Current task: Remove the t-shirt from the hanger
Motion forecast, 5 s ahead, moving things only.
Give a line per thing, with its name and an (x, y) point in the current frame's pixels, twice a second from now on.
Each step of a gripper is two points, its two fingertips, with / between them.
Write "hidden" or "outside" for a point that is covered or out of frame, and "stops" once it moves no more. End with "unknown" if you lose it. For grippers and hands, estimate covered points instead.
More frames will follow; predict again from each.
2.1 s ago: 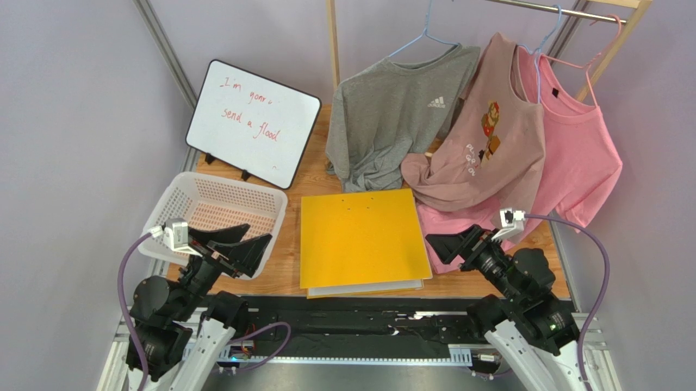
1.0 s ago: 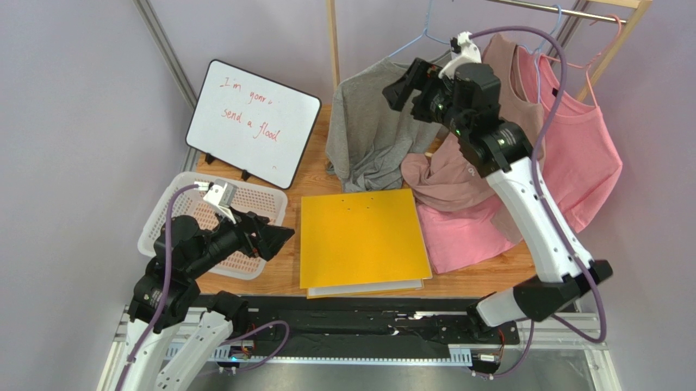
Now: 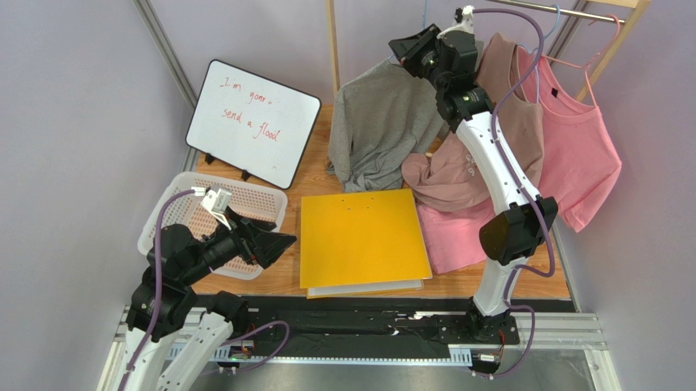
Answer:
grey t-shirt: (393, 113) (400, 112) (403, 106) (398, 105) (392, 113) (390, 132) (385, 146) (379, 151) (364, 158) (346, 165) (352, 167)
blue wire hanger: (414, 48) (417, 46) (413, 38) (399, 37) (394, 51) (399, 77) (400, 90) (401, 88) (409, 86) (418, 86) (417, 91)
robot's left gripper: (276, 224)/(295, 235) (272, 228)/(291, 238) (271, 230)/(291, 240) (272, 231)/(291, 240) (283, 223)/(301, 231) (313, 200)/(329, 207) (312, 168)/(334, 183) (323, 161)/(345, 173) (324, 161)/(324, 161) (271, 179)/(271, 179) (282, 183)/(282, 183)
robot's right gripper: (393, 44)/(395, 46) (389, 47)/(389, 47) (382, 46)/(382, 46) (368, 46)/(368, 46) (356, 75)/(356, 75) (373, 81)/(373, 81) (372, 83)/(372, 83) (377, 79)/(377, 79) (382, 83)/(382, 83) (399, 81)/(399, 81) (401, 79)/(401, 79)

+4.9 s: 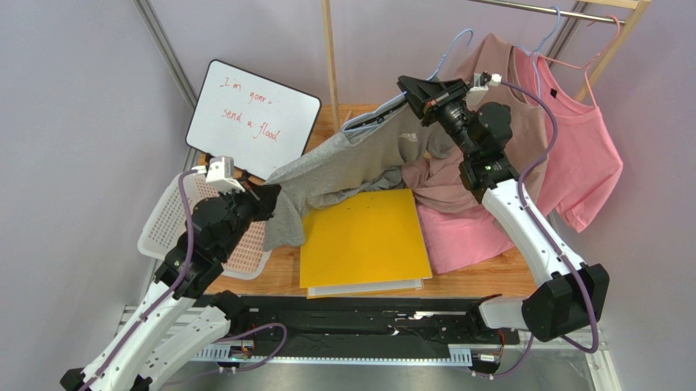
grey t-shirt: (350, 167) (364, 163) (334, 135) (285, 101) (165, 155) (175, 201) (233, 232) (237, 235) (238, 237) (236, 235) (218, 219)
blue wire hanger: (419, 88) (398, 115) (408, 132) (429, 156) (409, 160) (405, 164) (410, 167) (409, 168) stops
robot's left gripper: (279, 185)/(279, 185) (312, 140)/(312, 140) (298, 86)/(298, 86) (238, 1)/(238, 1) outside (116, 70)/(116, 70) (211, 202)/(211, 202) (209, 243)/(232, 217) (237, 269)/(251, 239) (233, 267)/(233, 266) (180, 190)/(180, 190)
robot's right gripper: (402, 78)/(402, 78) (378, 103)/(378, 103) (387, 142)/(387, 142) (403, 171)/(403, 171) (380, 173)/(380, 173) (381, 177)/(381, 177) (384, 182)/(384, 182) stops

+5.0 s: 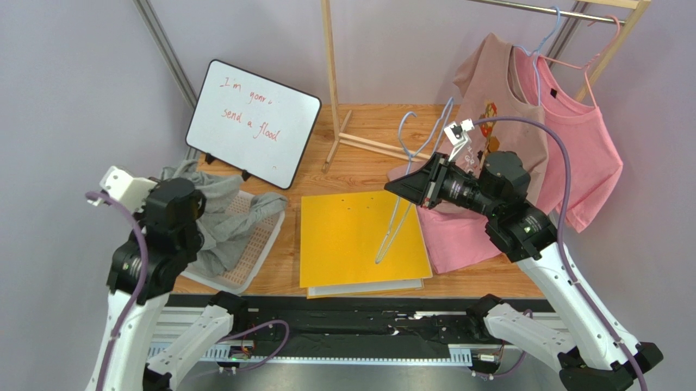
grey t-shirt: (217, 218) (171, 224) (224, 232) (219, 233) stops
blue wire hanger: (412, 173) (410, 173) (410, 173) (406, 170) (402, 166) (399, 159) (392, 157) (382, 147) (378, 126) (377, 71) (377, 43)
robot's left gripper: (175, 187)/(175, 187) (116, 164)/(116, 164) (211, 197)/(211, 197) (174, 233)/(191, 212) (321, 197)/(333, 206) (370, 215)/(381, 226) (370, 213)/(370, 213) (366, 209)/(366, 209) (346, 206)/(361, 211) (278, 215)/(290, 219) (255, 225)/(269, 229)
robot's right gripper: (386, 186)/(386, 186) (385, 186)/(385, 186) (385, 186)/(385, 186) (382, 183)/(382, 183) (378, 176)/(378, 176) (373, 172)/(373, 172) (357, 184)/(366, 185) (352, 194)/(359, 194) (348, 184)/(348, 184) (353, 109)/(353, 109) (348, 75)/(348, 75)

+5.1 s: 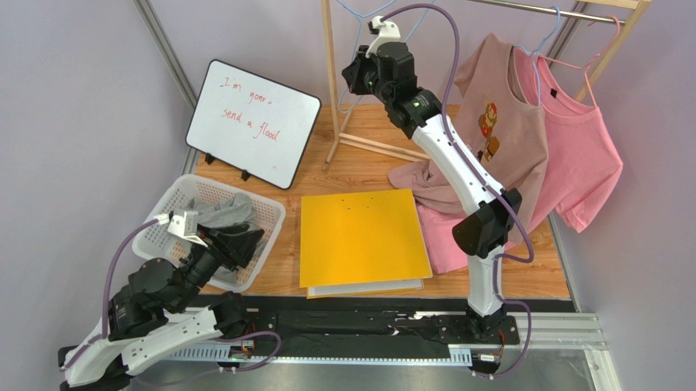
dusty pink printed t-shirt: (486, 141) (486, 141) (486, 141) (486, 141) (486, 141) (481, 145) (466, 155) (463, 151) (463, 150) (463, 140) (464, 129)
blue wire hanger: (533, 65) (533, 65) (533, 65) (533, 65) (533, 65) (529, 67) (517, 72) (512, 73) (508, 71) (505, 67) (504, 64)
robot's left gripper: (249, 224)/(263, 228) (248, 226)/(262, 231) (249, 228)/(262, 234) (269, 224)/(284, 232) (292, 228)/(306, 236) (297, 230)/(311, 238) (301, 230)/(315, 238) (304, 229)/(317, 238) (308, 231)/(321, 239) stops
robot's right gripper: (348, 72)/(348, 72) (353, 70)/(353, 70) (348, 66)/(350, 67) (360, 88)/(387, 96) (462, 73)/(496, 82) (522, 76)/(545, 88) (496, 78)/(504, 82) (493, 77)/(495, 78) (493, 73)/(493, 73) (496, 74)/(496, 74) (495, 64)/(495, 64)

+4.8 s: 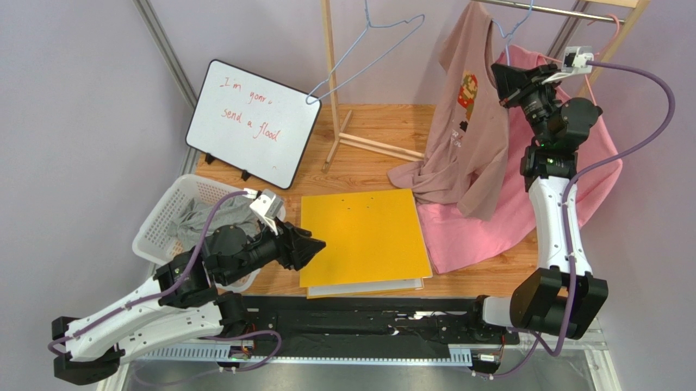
blue wire hanger: (365, 46) (372, 47) (369, 49) (380, 50) (377, 49) (376, 47) (377, 49) (373, 52) stops
dusty pink printed t-shirt: (463, 127) (465, 132) (473, 176) (476, 192) (470, 196) (453, 209) (454, 203) (451, 204) (453, 191) (460, 197) (453, 198)
blue wire hanger: (502, 62) (506, 68) (526, 103) (530, 126) (526, 130) (510, 125) (512, 121) (511, 134) (508, 180) (518, 186) (511, 187)
robot's left gripper: (313, 233)/(326, 242) (333, 237)/(346, 247) (428, 216)/(443, 244) (481, 222)/(488, 252) (466, 242)/(466, 242) (434, 258)/(434, 258) (429, 273)/(429, 273) (436, 263)/(436, 263) (457, 196)/(457, 196) (469, 200)/(469, 200) (458, 194)/(458, 194)
robot's right gripper: (498, 63)/(498, 63) (503, 75)/(503, 75) (517, 103)/(517, 103) (516, 124)/(516, 124) (516, 128)/(516, 128) (501, 119)/(501, 119) (510, 110)/(510, 110) (498, 119)/(498, 119) (495, 168)/(495, 168) (507, 175)/(507, 175) (497, 175)/(497, 175)

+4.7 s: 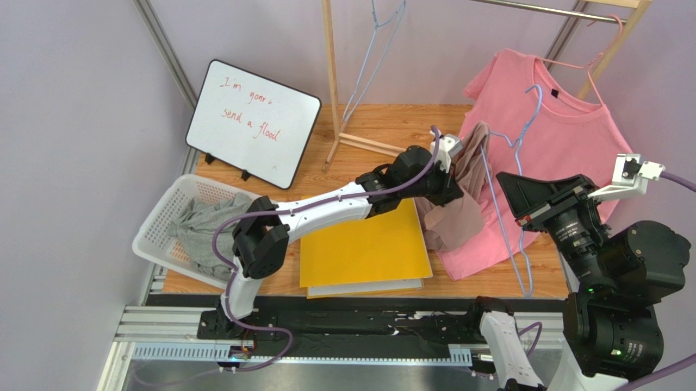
blue wire hanger: (515, 186) (507, 189) (501, 193) (505, 200) (506, 180) (472, 111) (458, 76) (460, 64) (464, 61) (460, 56) (454, 48)
robot's left gripper: (462, 193)/(462, 193) (451, 185)/(466, 194) (449, 164)/(471, 177) (457, 157)/(457, 157) (447, 172)/(447, 172) (448, 179)/(448, 179) (443, 186)/(443, 186) (442, 186)/(442, 186) (442, 186)/(442, 186) (443, 185)/(443, 185) (443, 184)/(447, 190)
robot's right gripper: (503, 173)/(503, 173) (492, 177)/(492, 177) (491, 178)/(491, 178) (499, 188)/(499, 188) (491, 171)/(491, 171) (468, 99)/(468, 99) (454, 69)/(454, 69) (450, 65)/(450, 65) (455, 59)/(455, 59) (450, 59)/(457, 61) (458, 87)/(489, 103)

